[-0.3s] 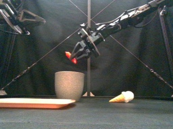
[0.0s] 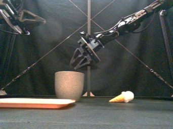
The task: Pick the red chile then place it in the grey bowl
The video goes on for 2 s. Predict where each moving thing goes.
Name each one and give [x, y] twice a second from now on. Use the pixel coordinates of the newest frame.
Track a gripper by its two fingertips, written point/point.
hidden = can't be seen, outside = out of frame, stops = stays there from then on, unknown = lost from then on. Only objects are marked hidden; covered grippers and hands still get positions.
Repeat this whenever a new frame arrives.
robot's right gripper: [75, 46]/[81, 53] [88, 18]/[89, 28] [127, 2]/[120, 14] [155, 3]/[144, 14] [157, 3]/[146, 14]

